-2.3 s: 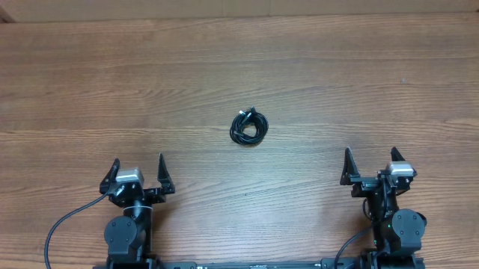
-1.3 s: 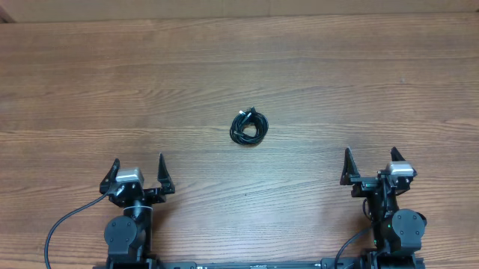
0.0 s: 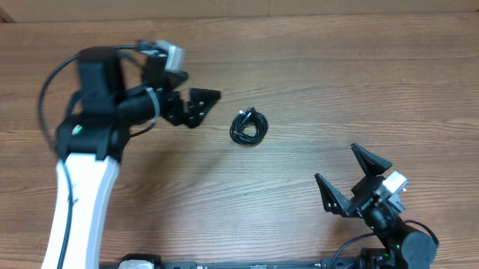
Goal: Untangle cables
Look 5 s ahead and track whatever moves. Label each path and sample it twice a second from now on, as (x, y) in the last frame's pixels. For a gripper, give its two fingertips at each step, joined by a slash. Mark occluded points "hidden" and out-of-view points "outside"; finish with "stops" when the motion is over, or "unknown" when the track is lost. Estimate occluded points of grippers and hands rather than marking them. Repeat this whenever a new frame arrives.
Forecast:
black cable bundle: (249, 127) (249, 127) (249, 127) (249, 127) (250, 127) (257, 117) (266, 105) (263, 111) (261, 112) (256, 108) (268, 131)
robot's left gripper: (189, 78)/(219, 94) (205, 99)/(240, 105) (222, 122)/(244, 123) (231, 123)/(239, 123) (233, 127)/(242, 127) (241, 122)/(241, 122) (259, 97)/(260, 97) (269, 96)/(269, 96) (234, 98)/(238, 97) (228, 96)/(240, 95) (224, 92)/(240, 90)
robot's right gripper: (320, 172)/(352, 145) (334, 149)/(369, 133) (299, 129)/(310, 127) (279, 138)/(294, 135) (279, 137)/(295, 134) (285, 129)/(304, 132) (288, 107)/(307, 120) (276, 115)/(281, 120) (272, 106)/(272, 106) (266, 105)/(266, 105) (261, 103)/(272, 110)

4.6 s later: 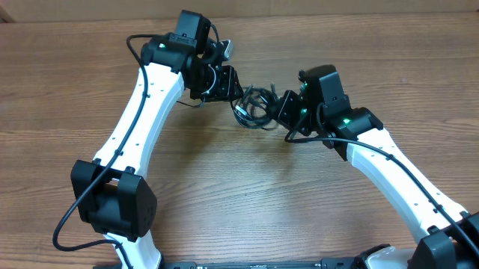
black cable bundle: (255, 108) (269, 131) (269, 132) (268, 125) (259, 114) (259, 107) (245, 116) (227, 128) (225, 129) (228, 114) (239, 92)
robot's left gripper: (229, 95)/(241, 94) (224, 95)/(240, 93) (245, 115)/(263, 118) (262, 128)/(262, 128) (264, 113)/(264, 113) (215, 98)/(216, 98) (239, 114)/(251, 114) (221, 109)/(239, 110) (220, 122)/(232, 122) (231, 96)/(231, 96) (252, 95)/(252, 95)
robot's right gripper: (271, 110)/(272, 111) (270, 109)/(283, 116) (291, 118)/(307, 126) (284, 120)/(301, 127) (281, 116)/(281, 116) (287, 78)/(287, 78) (272, 99)/(292, 105) (270, 100)/(291, 106) (270, 101)/(292, 108) (271, 103)/(292, 110) (267, 101)/(289, 107)

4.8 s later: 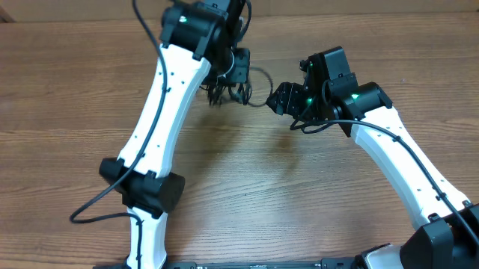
black cable bundle: (235, 87) (246, 100) (267, 116) (269, 87) (254, 69) (204, 104) (199, 114) (200, 115) (200, 117) (214, 89) (248, 95)
robot's left gripper: (233, 82)/(233, 82) (251, 89)/(251, 89) (201, 85)/(204, 84) (186, 85)/(214, 82) (186, 85)/(215, 82) (184, 87)/(215, 83) (176, 83)/(204, 80) (196, 106)/(207, 104) (199, 109)/(202, 108) (212, 81)/(212, 81) (244, 77)/(244, 77)
robot's right gripper: (271, 103)/(292, 110) (273, 105)/(281, 107) (286, 108)/(286, 108) (260, 45)/(260, 45) (268, 64)/(268, 64) (283, 71)/(283, 71) (262, 68)/(290, 77) (274, 66)/(308, 77) (275, 68)/(308, 79) (274, 69)/(308, 80) (259, 83)/(279, 87)

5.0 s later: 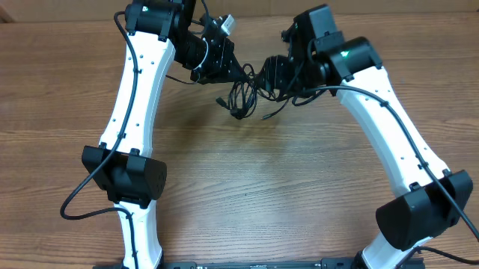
black cable bundle: (248, 95) (243, 94) (267, 132) (268, 132) (267, 133) (258, 132) (261, 128) (263, 117) (268, 120) (268, 120) (274, 118)
robot's left gripper: (244, 77)/(244, 77) (244, 76)/(244, 76) (170, 82)/(170, 82) (192, 98)/(216, 93) (222, 116)/(242, 113) (244, 123)/(256, 121) (226, 88)/(226, 88) (159, 16)/(159, 16) (199, 77)/(231, 72) (237, 121)/(261, 124) (261, 126)/(262, 126)
robot's right gripper: (259, 83)/(279, 87) (269, 96)/(269, 96) (309, 92)/(309, 92) (265, 116)/(288, 120) (278, 137)/(278, 137) (262, 134)/(262, 134) (287, 139)/(288, 139) (288, 126)/(288, 126) (276, 105)/(310, 115) (332, 91)/(362, 111) (317, 96)/(349, 112)

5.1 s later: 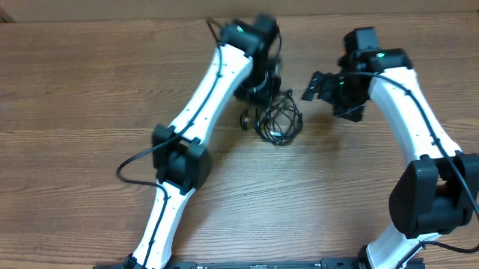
black cable bundle: (275, 117) (257, 45) (246, 84) (245, 86) (245, 86) (252, 89) (252, 81) (182, 90) (238, 90) (217, 98) (240, 102)
robot's left gripper: (265, 104)/(265, 104) (269, 46)/(269, 46) (253, 57)/(253, 57) (254, 59)/(254, 59) (260, 62)/(260, 62) (260, 60)/(260, 60) (206, 51)/(206, 51) (206, 51)/(206, 51) (220, 52)/(220, 52) (226, 54)/(226, 54) (242, 61)/(242, 61)
robot's right gripper: (303, 100)/(335, 114) (271, 111)/(289, 116) (274, 103)/(291, 111) (259, 82)/(272, 89) (258, 78)/(270, 84) (267, 86)/(267, 86) (276, 84)/(277, 84) (257, 75)/(271, 84) (239, 84)/(259, 90) (236, 85)/(255, 89) (253, 84)/(267, 88)

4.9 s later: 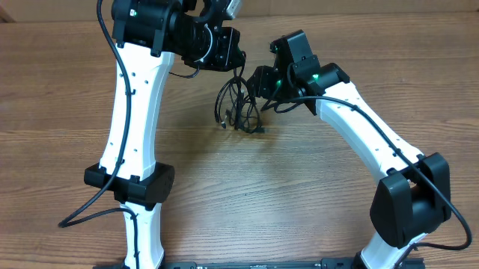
black cable bundle: (239, 102) (244, 100) (250, 99) (263, 96) (266, 99) (266, 99) (267, 100) (261, 99) (242, 92) (239, 96) (239, 97)
robot's left gripper: (242, 61)/(242, 61) (242, 61)/(242, 61) (241, 61)/(241, 61) (198, 53)/(198, 53) (164, 48)/(172, 47) (232, 87)/(261, 85) (270, 109)/(284, 110) (276, 99)/(276, 99) (258, 81)/(258, 81) (261, 84)/(261, 84) (259, 79)/(260, 79)
robot's right gripper: (251, 85)/(266, 88) (253, 89)/(264, 92) (267, 92)/(267, 92) (313, 100)/(313, 100) (311, 93)/(313, 94) (300, 95)/(332, 111) (325, 96)/(353, 117) (297, 100)/(327, 115) (268, 96)/(282, 102) (254, 90)/(265, 89) (262, 83)/(265, 83)

